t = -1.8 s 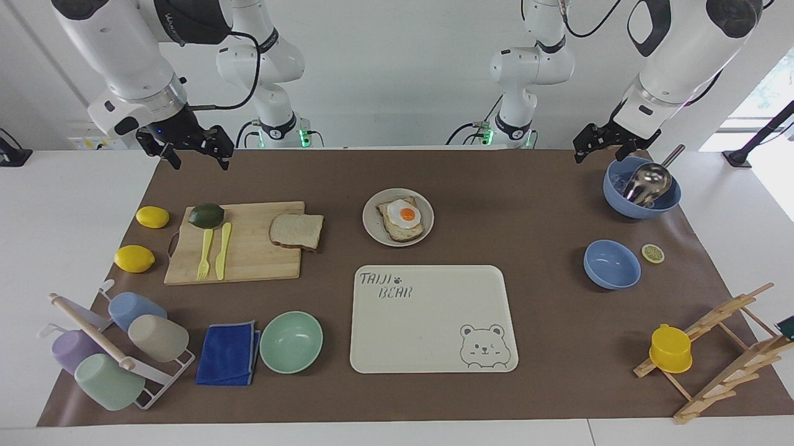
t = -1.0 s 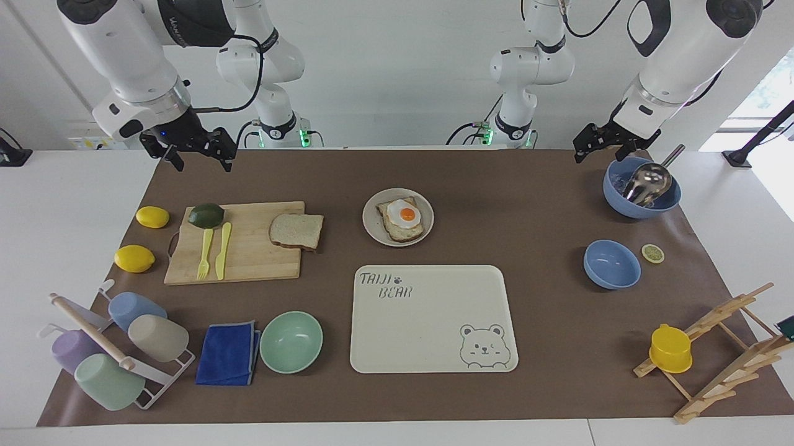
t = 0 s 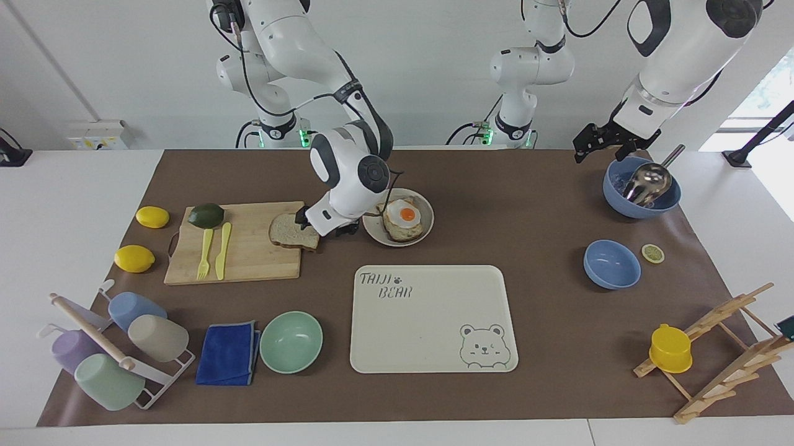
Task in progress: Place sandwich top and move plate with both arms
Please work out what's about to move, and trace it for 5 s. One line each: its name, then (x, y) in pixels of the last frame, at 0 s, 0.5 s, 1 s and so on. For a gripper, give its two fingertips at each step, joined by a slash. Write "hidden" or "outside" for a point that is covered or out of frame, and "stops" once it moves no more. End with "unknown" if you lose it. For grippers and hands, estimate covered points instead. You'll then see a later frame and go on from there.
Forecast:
plain bread slice: (296, 230) (296, 230) (296, 230) (296, 230) (294, 231) (290, 231) (318, 220) (371, 206) (395, 206) stops
robot's left gripper: (580, 159)/(618, 157) (580, 159)/(618, 157) (580, 159)/(618, 157) (580, 159)/(618, 157) (580, 159)/(618, 157) (581, 160)/(619, 158) (581, 160)/(619, 158) (583, 163)/(621, 161) (583, 163)/(621, 162) (579, 170)/(617, 168) (541, 187)/(577, 186)
robot's right gripper: (304, 227)/(335, 234) (299, 227)/(329, 233) (298, 226)/(328, 232) (297, 225)/(323, 230) (295, 225)/(319, 229) (306, 226)/(312, 227) (326, 214)/(328, 215) (387, 187)/(390, 187) (407, 192)/(409, 192) (412, 189)/(426, 188) (358, 178)/(396, 180)

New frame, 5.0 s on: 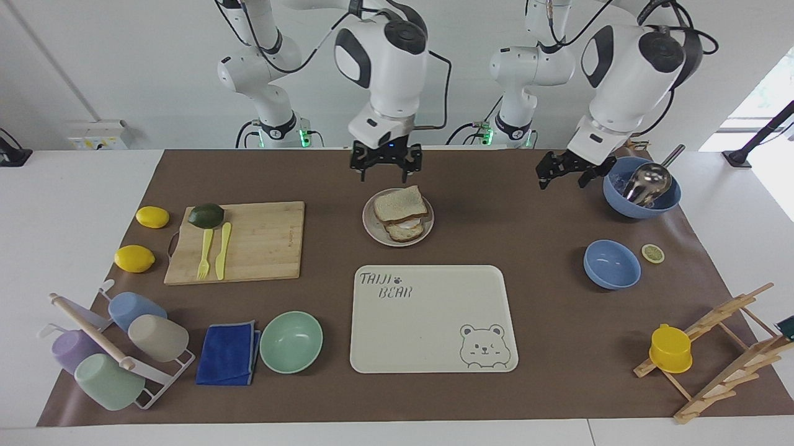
plain bread slice: (401, 204) (401, 204) (401, 204) (401, 204) (400, 204) (400, 204) (399, 205) (402, 209) (417, 234) (431, 276) (434, 298)
round beige plate: (398, 217) (398, 217) (398, 217) (398, 217) (398, 217) (399, 217) (399, 219) (403, 222) (418, 249) (432, 292) (437, 313)
bread slice with fried egg: (401, 218) (401, 218) (401, 218) (401, 218) (401, 218) (401, 219) (403, 221) (407, 225) (423, 252) (438, 296) (442, 316)
robot's left gripper: (545, 186)/(581, 184) (454, 205)/(485, 205) (439, 219)/(460, 219) (430, 216)/(450, 216) (426, 216)/(442, 216) (426, 216)/(438, 217) (431, 216)/(432, 216) (432, 217)/(433, 217) (458, 232)/(459, 232) (472, 286)/(473, 286) (474, 302)/(476, 302)
robot's right gripper: (363, 179)/(401, 181) (226, 169)/(268, 175) (201, 169)/(245, 174) (197, 169)/(241, 172) (188, 169)/(231, 173) (169, 171)/(212, 174) (161, 171)/(206, 173) (163, 171)/(208, 172) (163, 171)/(208, 172) (163, 171)/(209, 173) (169, 172)/(215, 173)

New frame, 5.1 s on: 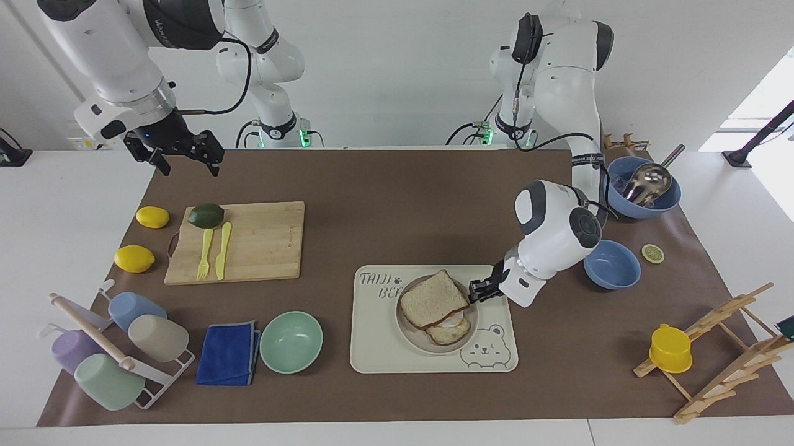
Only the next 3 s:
robot's left gripper: (472, 301)/(479, 300) (510, 293)/(539, 289) (563, 241)/(599, 236) (583, 171)/(620, 166) (566, 158)/(602, 153) (572, 166)/(609, 161) (574, 163)/(612, 158)

